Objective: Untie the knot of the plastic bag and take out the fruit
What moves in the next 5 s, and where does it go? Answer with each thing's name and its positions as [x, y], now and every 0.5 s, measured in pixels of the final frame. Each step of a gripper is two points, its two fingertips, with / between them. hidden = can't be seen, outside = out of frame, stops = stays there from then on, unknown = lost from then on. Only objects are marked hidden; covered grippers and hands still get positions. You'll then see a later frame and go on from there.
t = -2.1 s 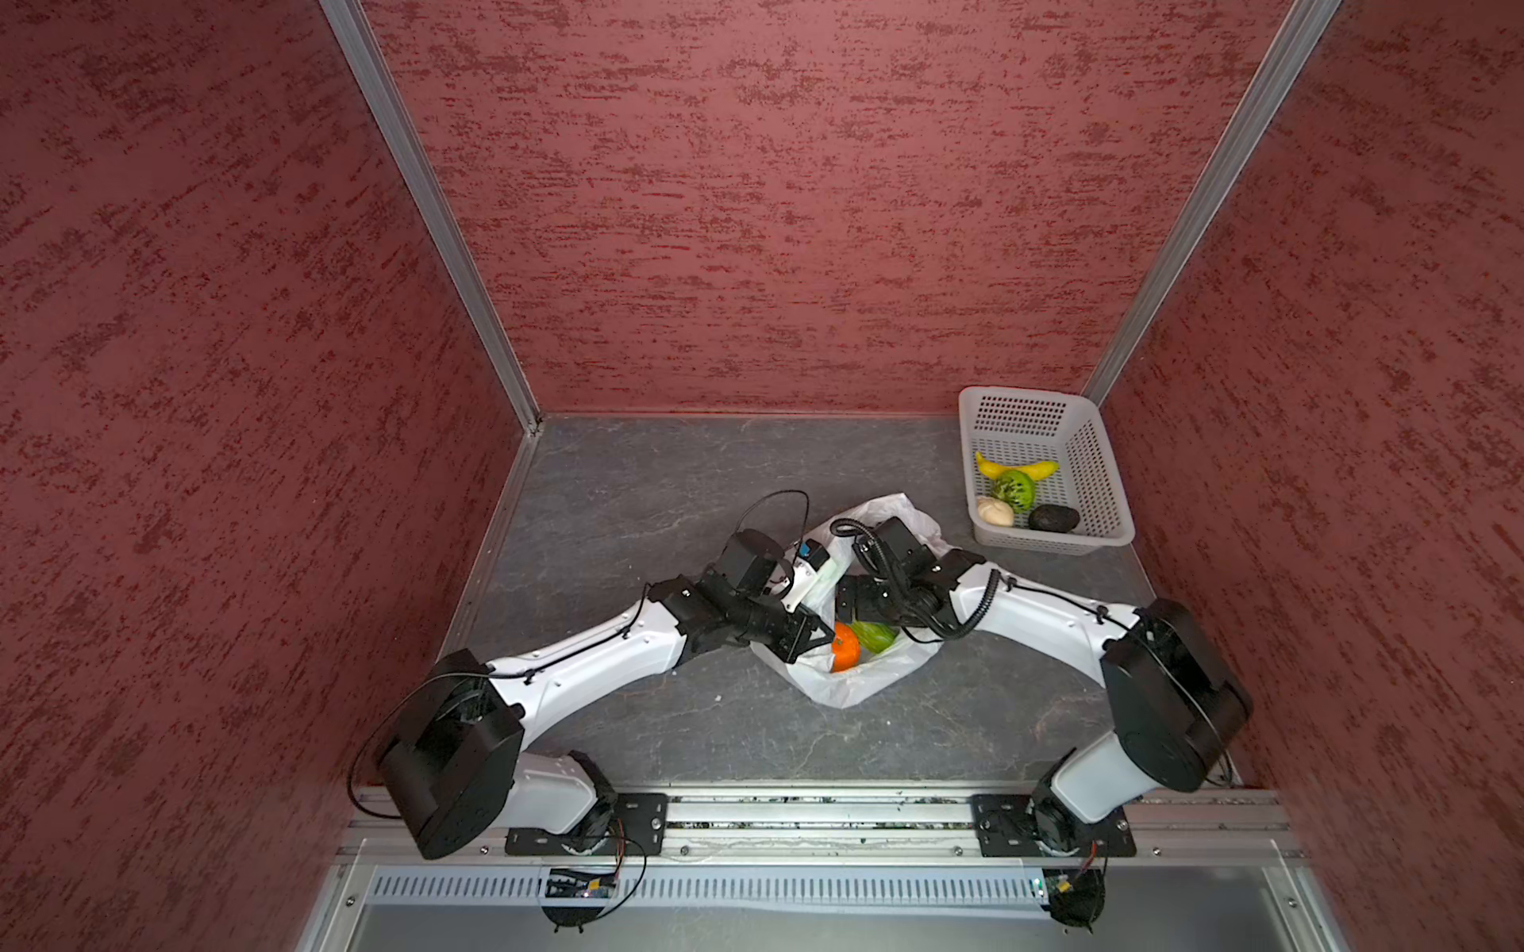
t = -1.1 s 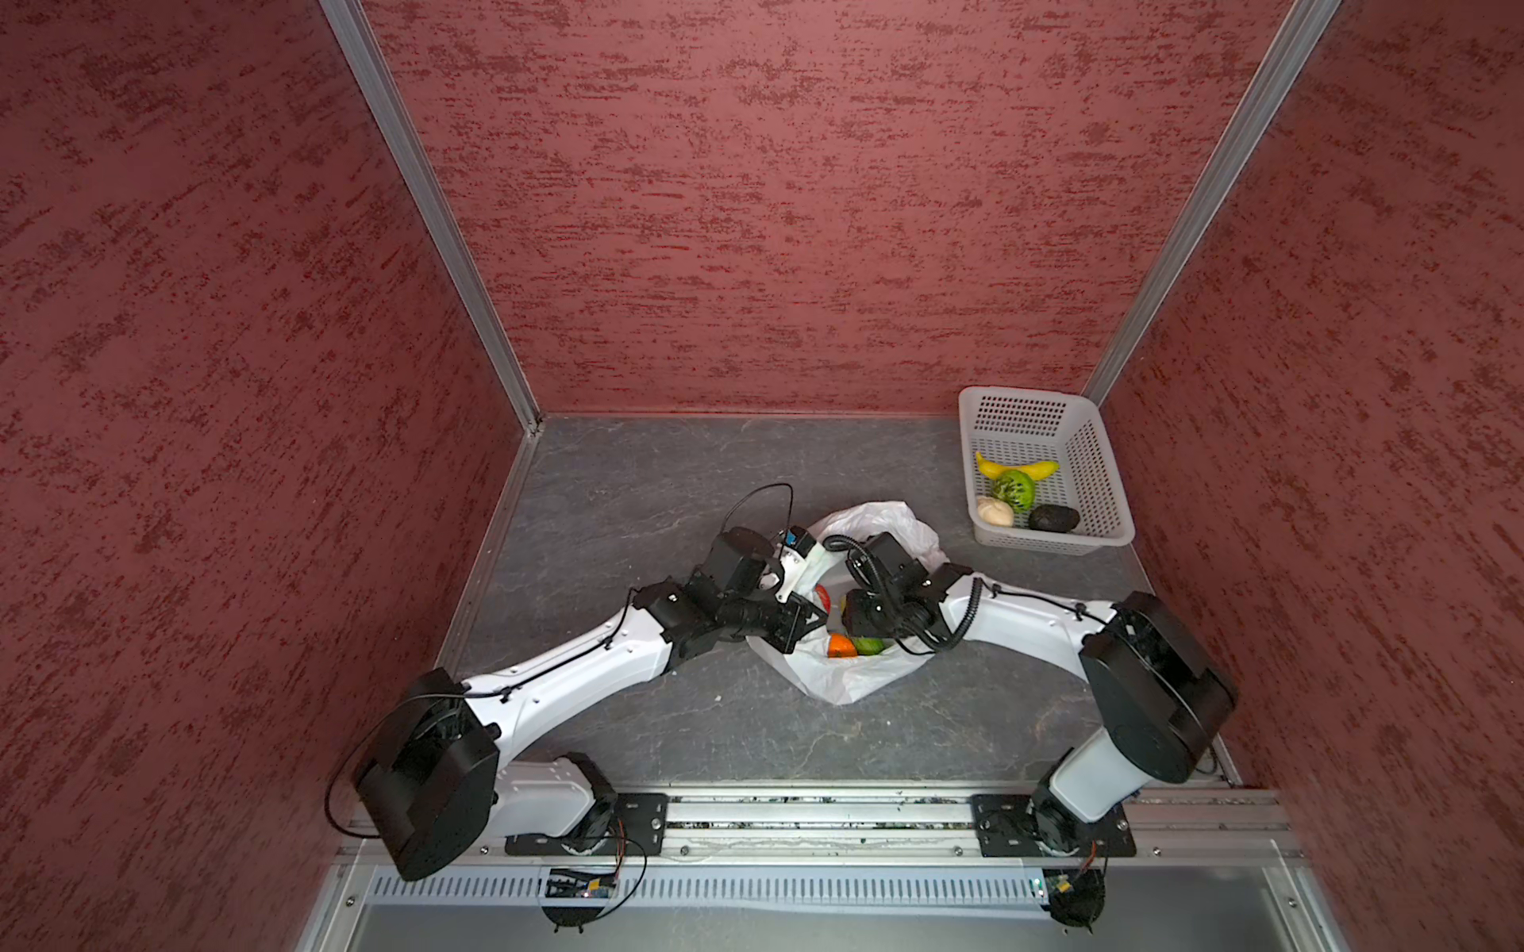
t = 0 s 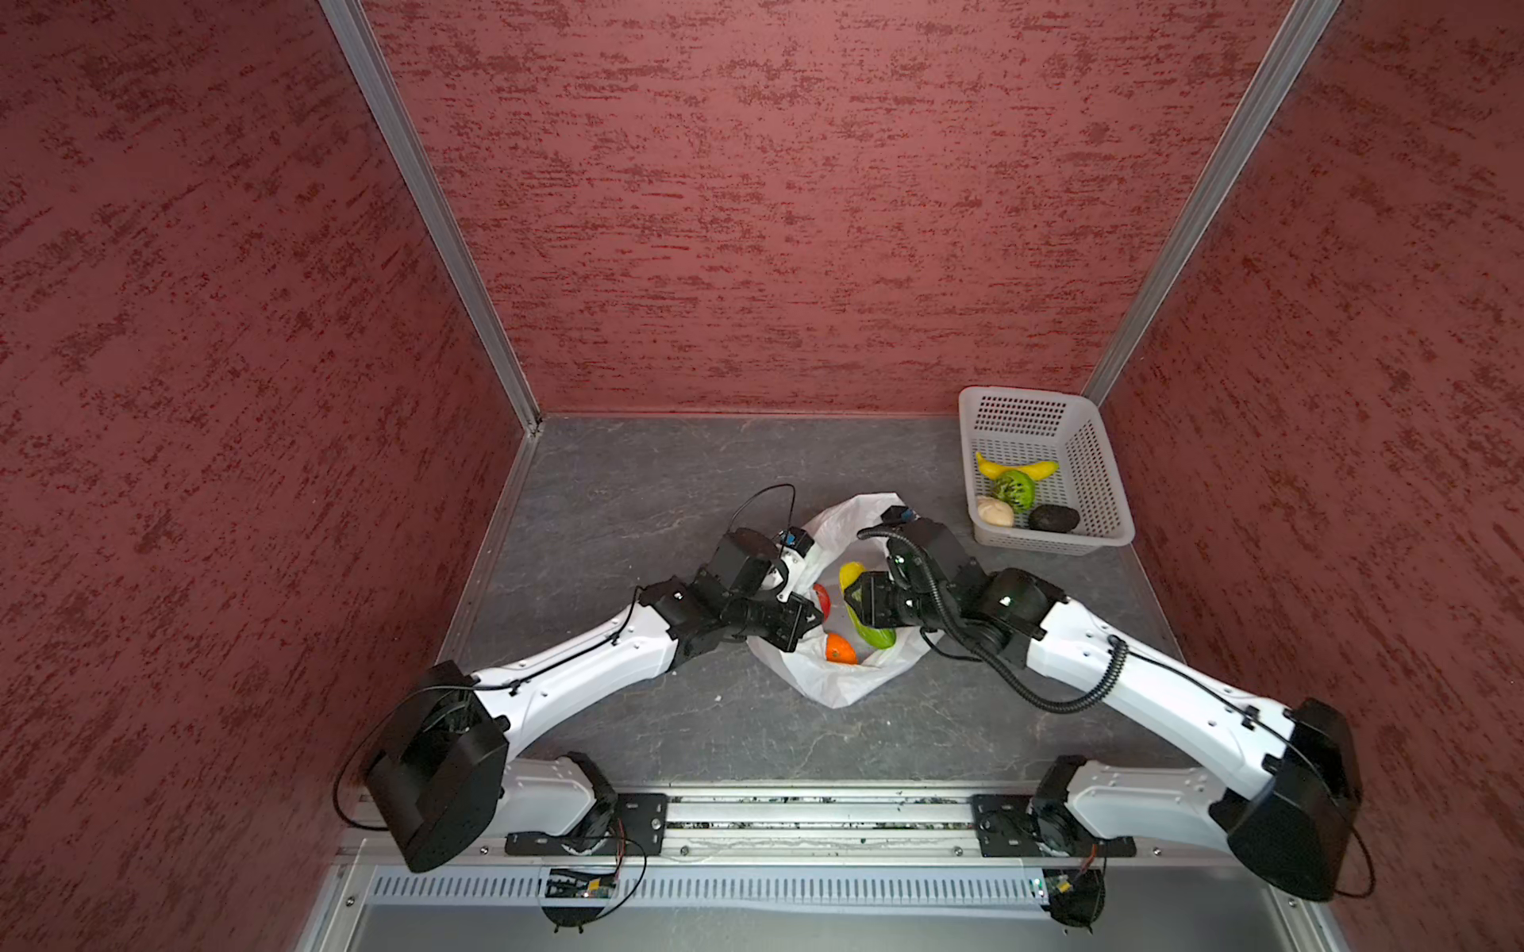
green-yellow mango: [867, 607] [931, 531] [1017, 478] [1007, 488] stops
robot's right gripper: [845, 596]/[872, 595] [916, 515]/[942, 523] [1007, 462]/[1029, 477] [1015, 442]/[1035, 457] [1006, 431]/[1050, 462] [945, 427]/[990, 450] [830, 517]/[876, 513] [822, 614]/[866, 602] [830, 616]/[874, 607] [864, 680]/[912, 672] [839, 617]/[892, 617]

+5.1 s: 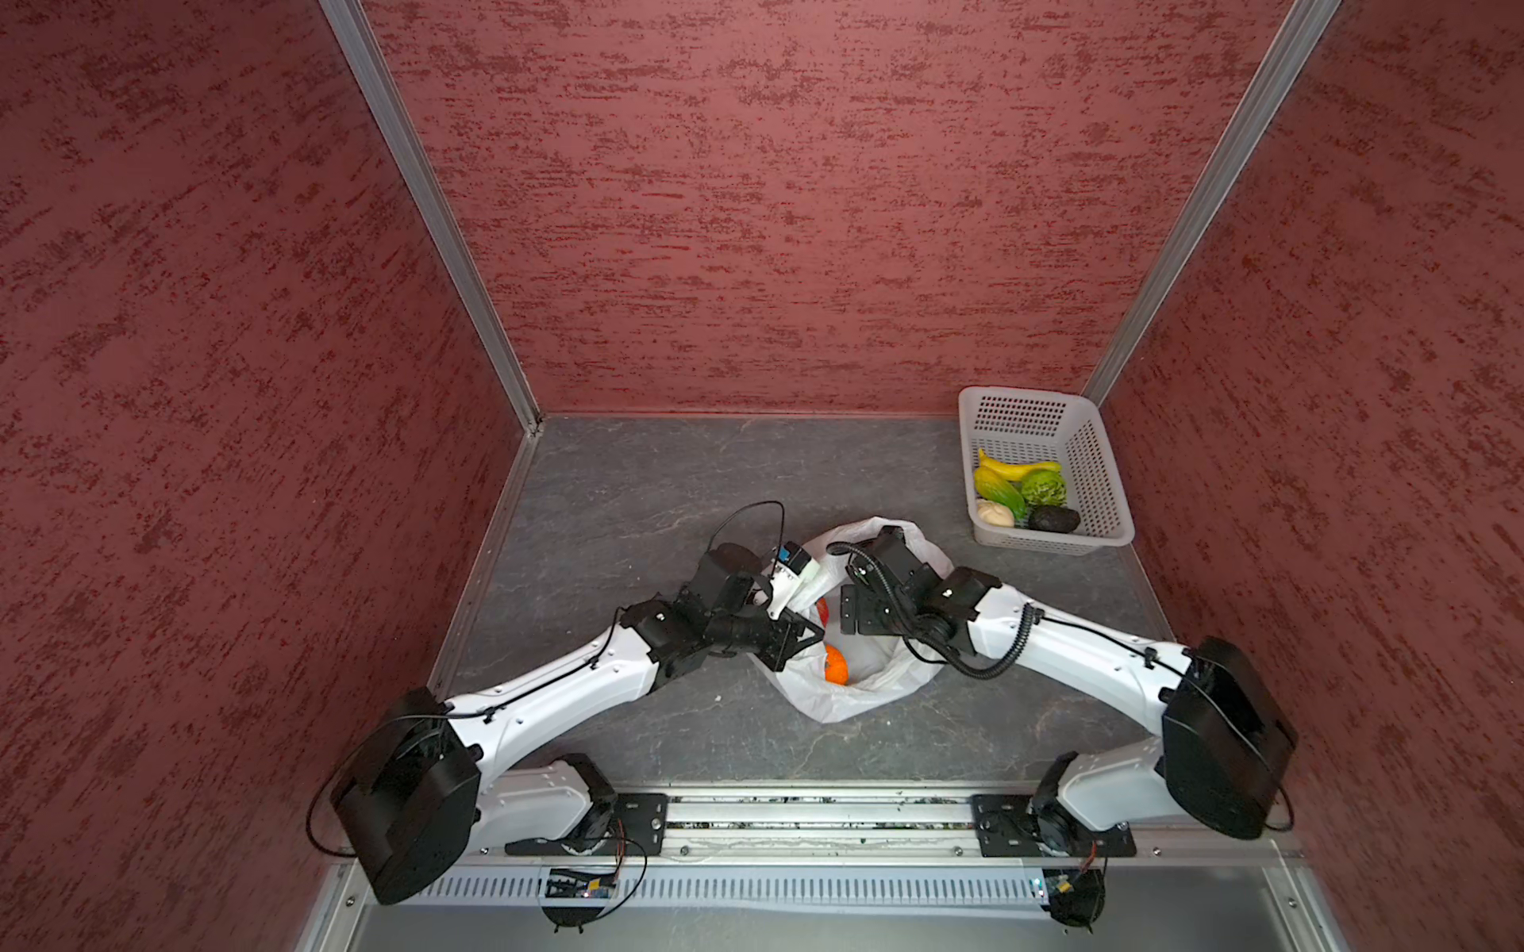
white plastic bag: [855, 619] [856, 609] [857, 600] [857, 598] [856, 594] stops
yellow lemon: hidden hidden hidden hidden hidden [871, 591] hidden hidden [850, 595] [892, 551] [971, 491]
orange: [831, 664] hidden hidden hidden [845, 644] [847, 639] [849, 639] [850, 640] [849, 636] stops
robot's left gripper: [822, 635]/[823, 636] [827, 638]/[828, 638] [838, 607]/[839, 608] [833, 592]/[834, 592] [839, 611]/[840, 612] [839, 626]/[840, 627] [840, 627]/[841, 627] [834, 628]/[835, 629] [827, 610]/[828, 611] [820, 614]/[821, 615] [812, 607]/[812, 608]
robot's right gripper: [843, 609]/[899, 610] [850, 607]/[907, 609] [837, 589]/[889, 590] [828, 640]/[877, 630] [814, 587]/[865, 578] [837, 570]/[890, 569] [837, 577]/[883, 577] [849, 583]/[876, 583] [830, 590]/[855, 588] [862, 553]/[888, 554] [969, 472]/[993, 484]

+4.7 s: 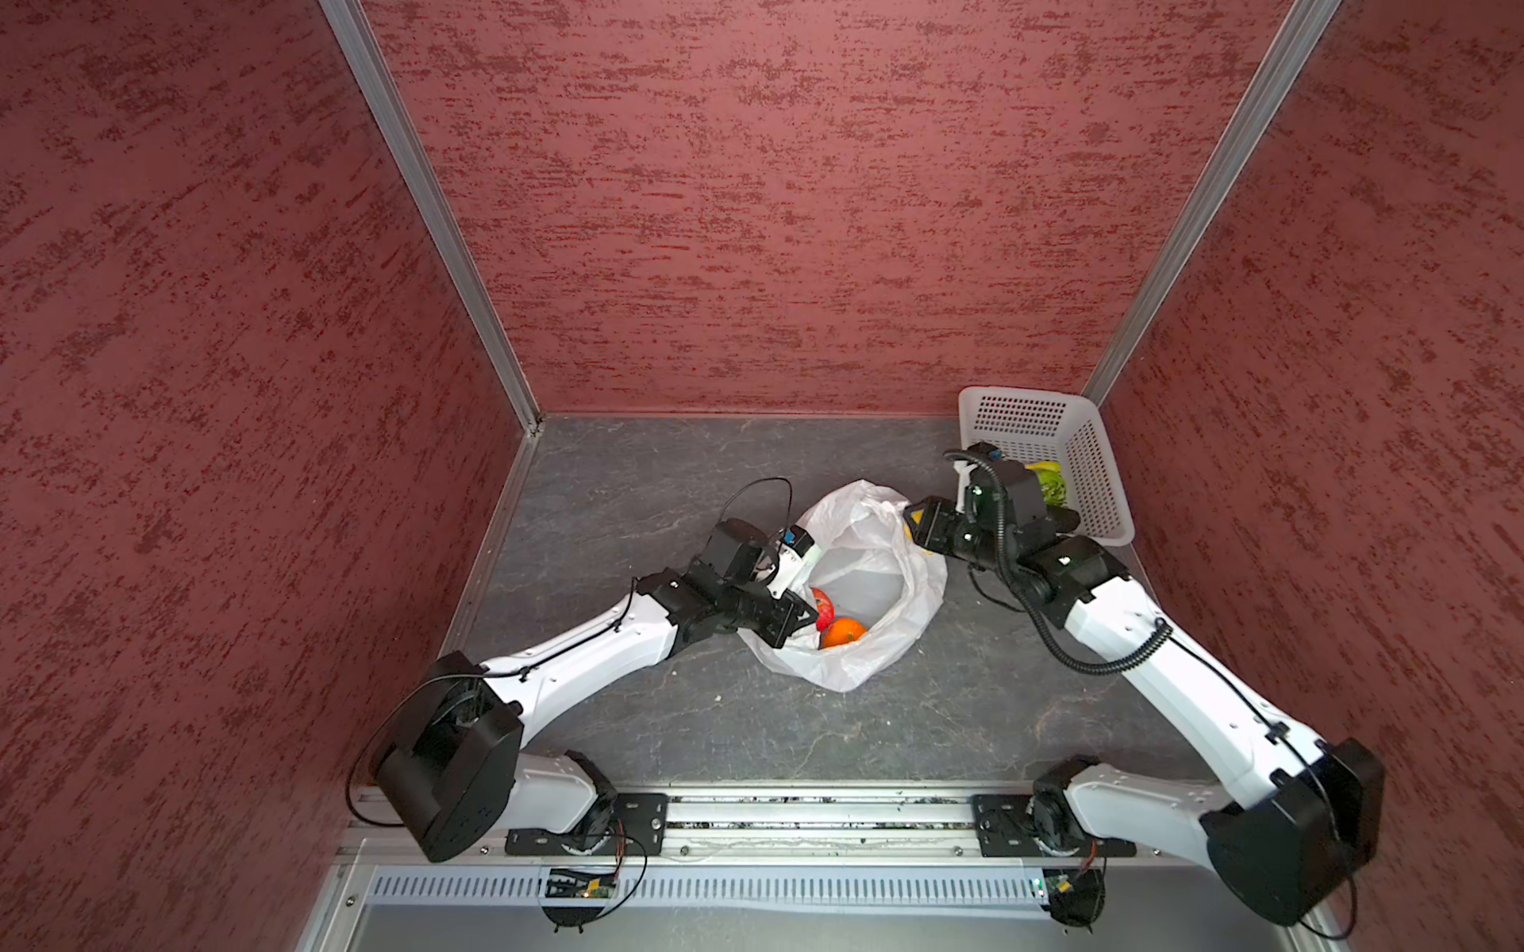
white plastic bag: [848, 588] [853, 585] [860, 594] [863, 600] [862, 602] [853, 604] [846, 611] [847, 630] [852, 653] [848, 640] [852, 636]
yellow lemon: [919, 521] [1005, 471] [1010, 462] hidden hidden [1050, 443] stops
orange: [843, 633] [836, 631] [830, 636] [830, 639] [827, 640] [818, 640] [813, 643] [817, 654] stops
robot's left gripper: [815, 616]/[816, 617] [813, 600]/[814, 601] [802, 611]/[802, 612] [797, 628]/[798, 629] [793, 627]/[794, 628] [775, 622]/[776, 623] [770, 621]/[771, 621] [773, 631]/[774, 632] [783, 653]/[785, 654] [774, 651]/[776, 652] [778, 639]/[780, 640]
robot's right gripper: [906, 512]/[932, 519] [995, 460]/[1018, 474] [1018, 435]/[1043, 454] [1002, 437]/[1038, 465] [933, 450]/[975, 467] [842, 521]/[888, 517] [823, 629]/[870, 613] [833, 652]/[879, 630] [850, 727]/[901, 706] [800, 664]/[855, 652] [807, 683]/[860, 669]

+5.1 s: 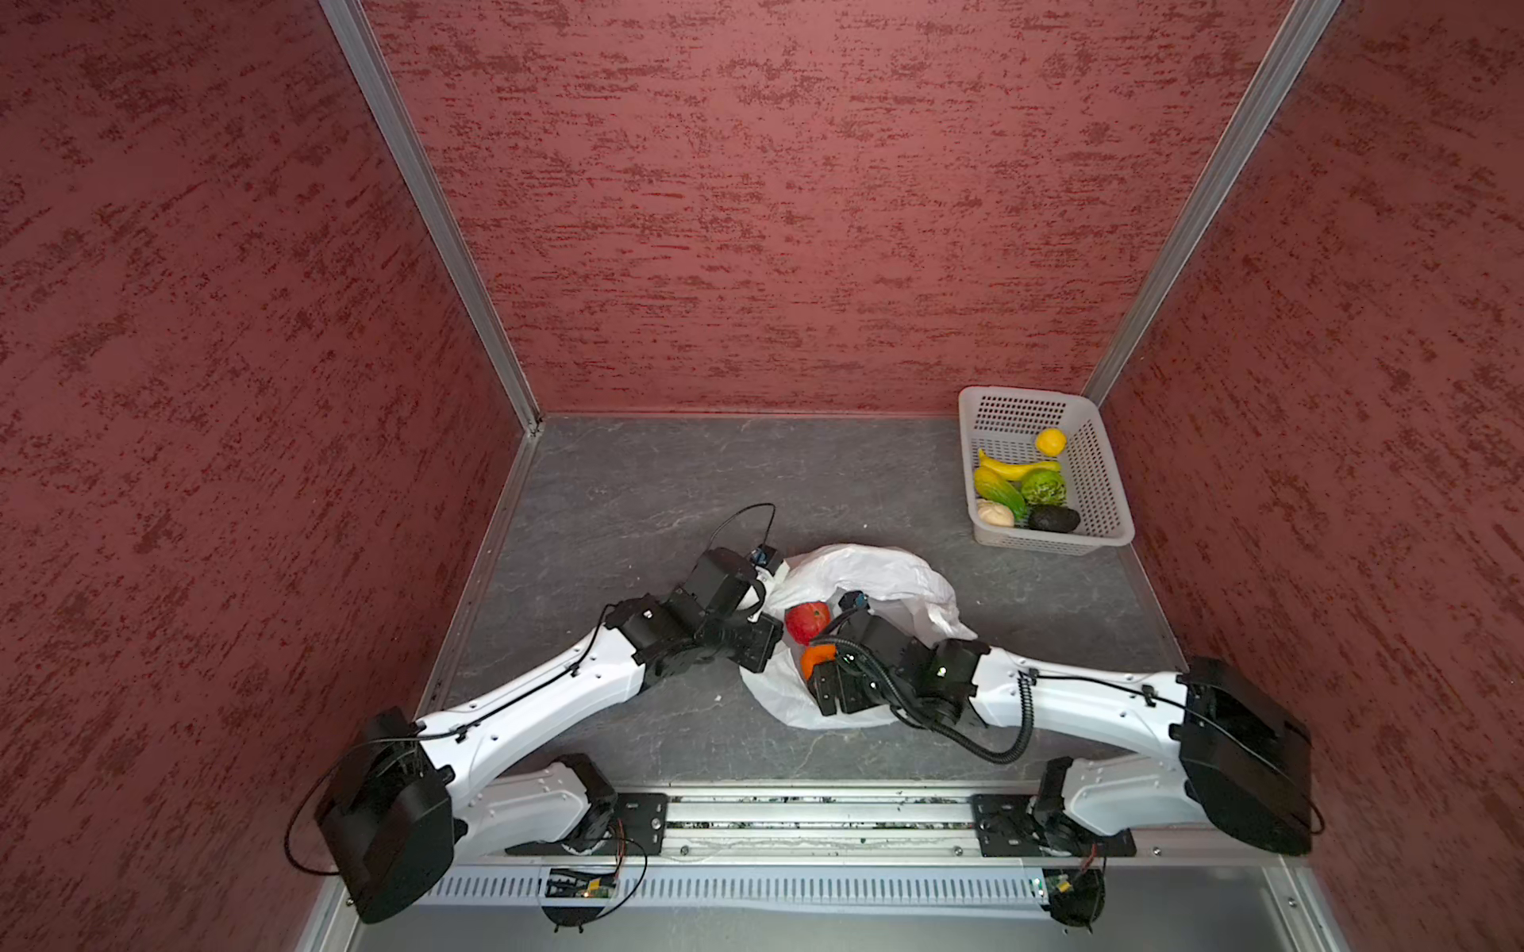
orange: [819, 664] hidden hidden hidden hidden hidden [914, 500] hidden [1002, 457] stops
robot's right gripper: [809, 687]/[862, 673] [793, 672]/[847, 659] [790, 673]/[837, 661] [798, 670]/[835, 661] [809, 672]/[846, 659] [809, 614]/[847, 605] [889, 499]/[925, 508] [979, 455]/[1012, 473] [996, 420]/[1035, 446] [986, 434]/[1029, 461] [893, 457]/[941, 468]

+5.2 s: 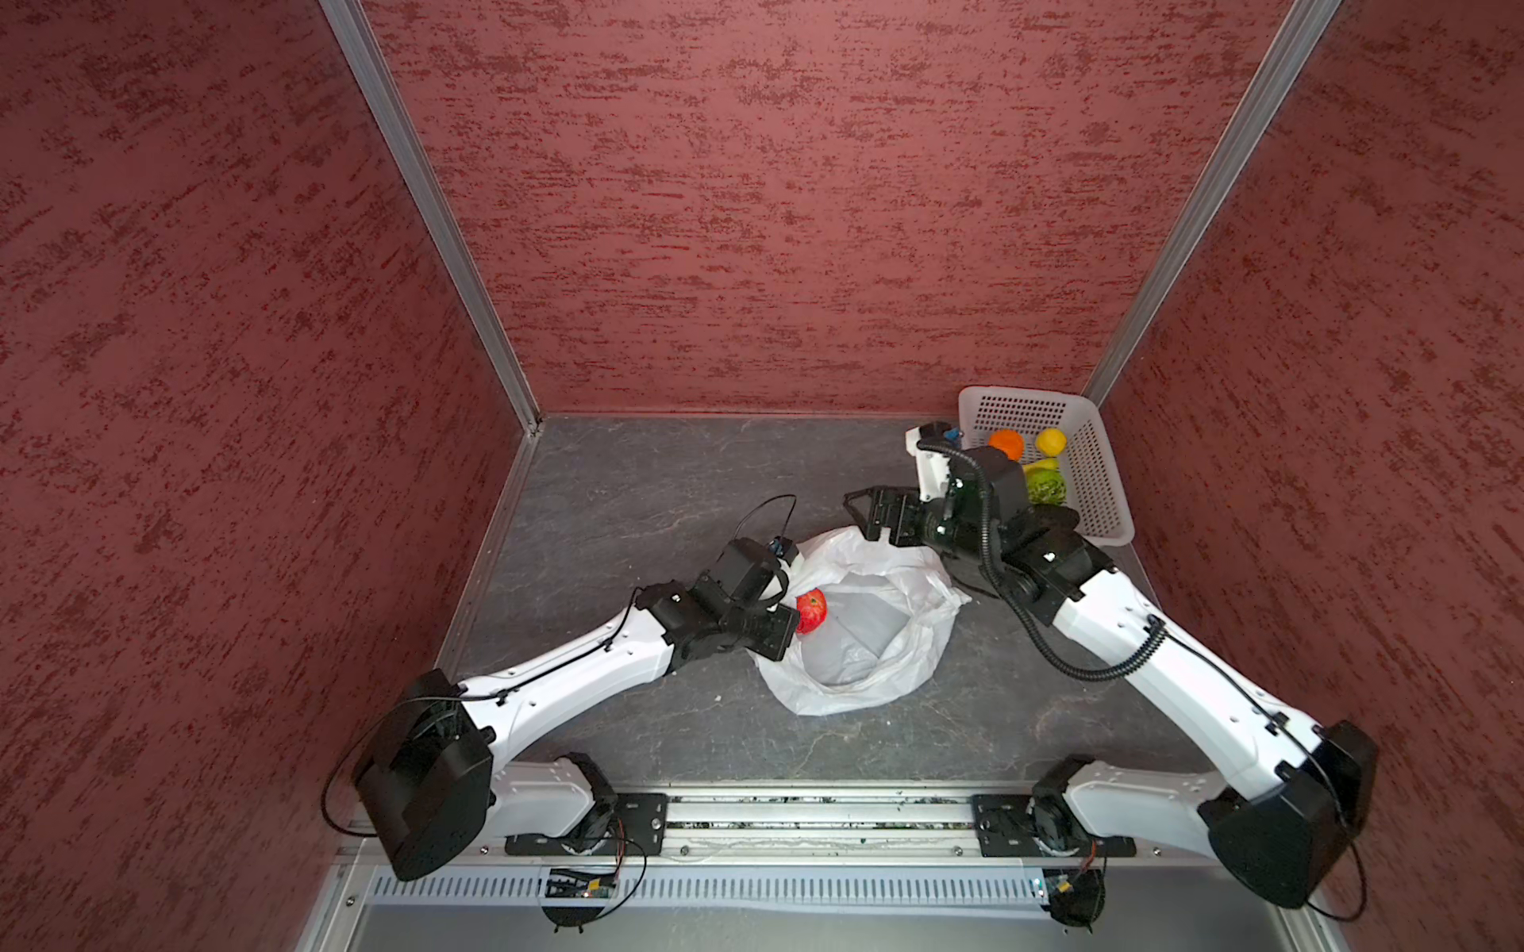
white plastic bag: [857, 619] [857, 619] [859, 617] [856, 613] [850, 607] [847, 600] stops
red apple: [807, 612] [807, 612] [807, 610] [808, 607] [810, 605] [810, 613] [810, 615] [812, 619] [820, 619] [829, 611] [896, 543]
robot's right gripper: [845, 500]/[894, 499] [826, 610]/[877, 601] [831, 667]/[879, 653] [801, 649]/[850, 636] [795, 622]/[847, 617] [788, 600]/[839, 601] [789, 594]/[823, 594] [792, 604]/[825, 603] [800, 613]/[834, 608] [810, 599]/[845, 595] [885, 514]/[919, 521]

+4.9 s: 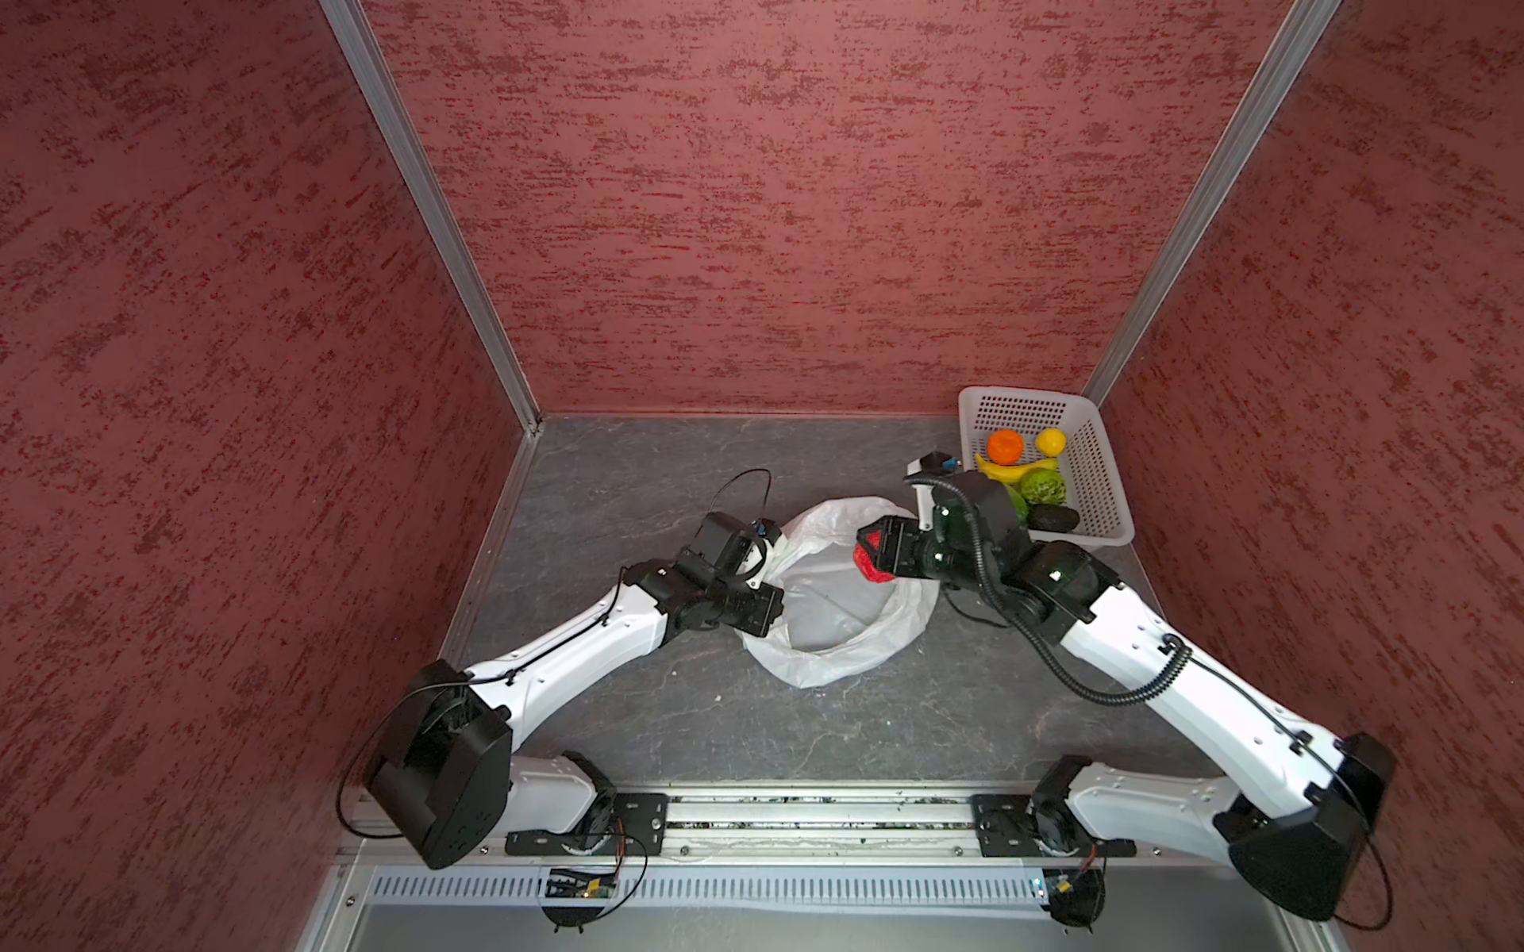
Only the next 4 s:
white plastic bag: [841, 590] [838, 600] [826, 605] [816, 590] [811, 565] [831, 497] [819, 496] stops
red apple: [876, 557] [974, 488] [1005, 466] [996, 456] [988, 447] stops
robot's left gripper: [779, 610]/[781, 610] [766, 623]/[768, 623] [747, 620]/[749, 621] [739, 617]/[740, 618] [737, 566]/[738, 567] [753, 506]/[780, 518] [732, 533]/[780, 559] [627, 550]/[684, 555] [595, 539]/[651, 538]
robot's right gripper: [859, 535]/[894, 538] [965, 463]/[995, 478] [1001, 447]/[1027, 465] [994, 434]/[1034, 461] [974, 456]/[1018, 481] [942, 520]/[989, 543] [944, 534]/[995, 549] [979, 529]/[1036, 538] [990, 526]/[1047, 534]

